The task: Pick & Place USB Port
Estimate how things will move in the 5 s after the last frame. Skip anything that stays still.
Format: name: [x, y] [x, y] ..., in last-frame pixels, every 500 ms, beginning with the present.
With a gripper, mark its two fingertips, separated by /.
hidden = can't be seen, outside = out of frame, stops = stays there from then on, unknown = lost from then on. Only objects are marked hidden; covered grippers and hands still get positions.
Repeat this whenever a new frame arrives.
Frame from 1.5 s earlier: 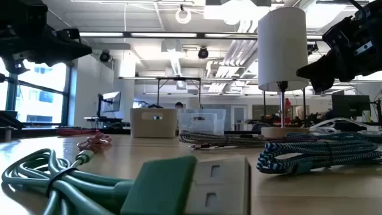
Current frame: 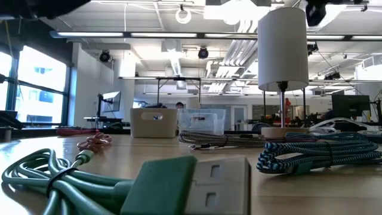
purple coiled cable: [281, 139] [281, 139] [281, 139] [281, 139] [281, 139] [281, 139] [281, 139] [281, 139] [280, 139] [264, 104] hidden
robot's left gripper: outside outside outside outside [68, 4]/[68, 4] [69, 6]/[68, 6] [70, 7]/[70, 7] [72, 7]/[72, 7] [76, 11]/[76, 11] outside outside
robot's right gripper: outside outside outside [274, 43]/[267, 45] [286, 96]/[276, 96] [283, 121]/[274, 120] [293, 142]/[283, 139] [292, 154]/[287, 153] [288, 152]/[287, 151] [280, 126]/[279, 125] [216, 0]/[216, 1]

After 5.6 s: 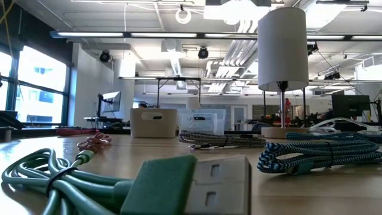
purple coiled cable: hidden hidden hidden hidden hidden hidden [167, 11] [147, 45] [141, 68] [151, 87] [153, 100]
robot's left gripper: outside outside outside outside outside outside outside [146, 51]/[146, 50] [151, 70]/[151, 70] [160, 84]/[161, 83] [159, 96]/[162, 94]

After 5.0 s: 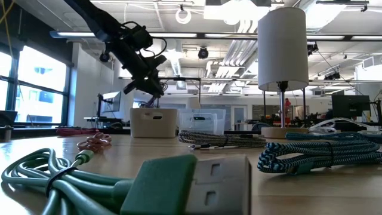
black and white braided cable: [221, 140] [221, 140] [221, 140] [221, 140] [221, 140] [221, 140] [221, 140] [221, 140] [221, 140] [220, 139] [203, 113]
robot's left gripper: [159, 96]/[162, 94] [158, 89]/[163, 83] [159, 9]/outside outside outside outside outside outside outside outside outside
robot's right gripper: outside outside outside outside outside [227, 36]/[221, 40] [229, 90]/[224, 92] [239, 119]/[230, 118] [242, 145]/[234, 143] [240, 153]/[240, 152] [217, 119]/[217, 119]

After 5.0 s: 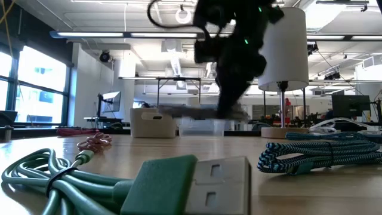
black and white braided cable: [203, 113] [195, 53] [199, 50] [195, 63] [193, 79] [195, 87] [198, 95] [202, 106] [203, 110] [202, 116] [201, 123]
robot's left gripper: outside outside outside [95, 5]/outside [93, 7]/outside [90, 10]/[82, 2] [89, 11]/[80, 3] [88, 12]/[80, 4] [87, 13]/[79, 5] [84, 15]/[75, 7] [81, 17]/[72, 8]
robot's right gripper: [217, 119]/[217, 119] [197, 48]/[198, 48] [202, 52]/[203, 53] [194, 64]/[195, 65] [191, 81]/[192, 82] [194, 85]/[195, 85] [198, 91]/[199, 91] [203, 105]/[204, 105] [201, 107]/[202, 107] [200, 106]/[207, 107] [181, 89]/[191, 95]

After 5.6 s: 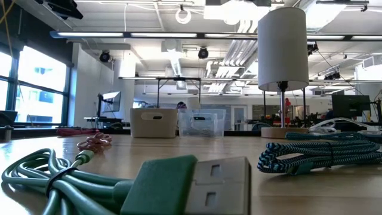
blue and black braided cable: [321, 156] [321, 156] [321, 156] [321, 156] [321, 156] [321, 156] [320, 156] [316, 155] [299, 139] [235, 60] [200, 40]
robot's left gripper: [82, 18]/[73, 10] [79, 10]/outside [80, 11]/[69, 1] [79, 11]/[68, 1] [78, 12]/[66, 2] [75, 15]/[63, 5] [74, 16]/[62, 6] [74, 17]/[63, 8] [75, 20]/[64, 11] [75, 23]/[66, 15] [74, 37]/[70, 33]
robot's right gripper: outside outside outside outside/[317, 1] [357, 40]/[310, 56] [349, 74]/[303, 87] outside/[327, 137] [381, 184]/[340, 173] [330, 167]/[329, 166] [244, 70]/[244, 70] [201, 42]/[202, 43]

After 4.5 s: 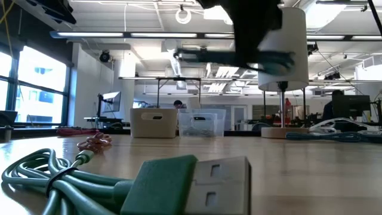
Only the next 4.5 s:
blue and black braided cable: [235, 60] [200, 40] [192, 61] [190, 87] [198, 94] [201, 97] [200, 115] [200, 126] stops
robot's left gripper: [75, 23]/[66, 15] [74, 37]/[70, 33] [76, 36]/[69, 36] [73, 35]/[63, 35] [72, 31]/[59, 31] [72, 31]/[59, 31] [66, 34]/[52, 33] [50, 41]/[33, 40] [56, 20]/[34, 22] [82, 46]/[62, 45]
robot's right gripper: [244, 70]/[244, 70] [201, 42]/[202, 43] [179, 52]/[180, 52] [191, 84]/[191, 84] [198, 90]/[199, 91] [197, 94]/[199, 94] [180, 90]/[194, 95] [136, 34]/[148, 51] outside outside

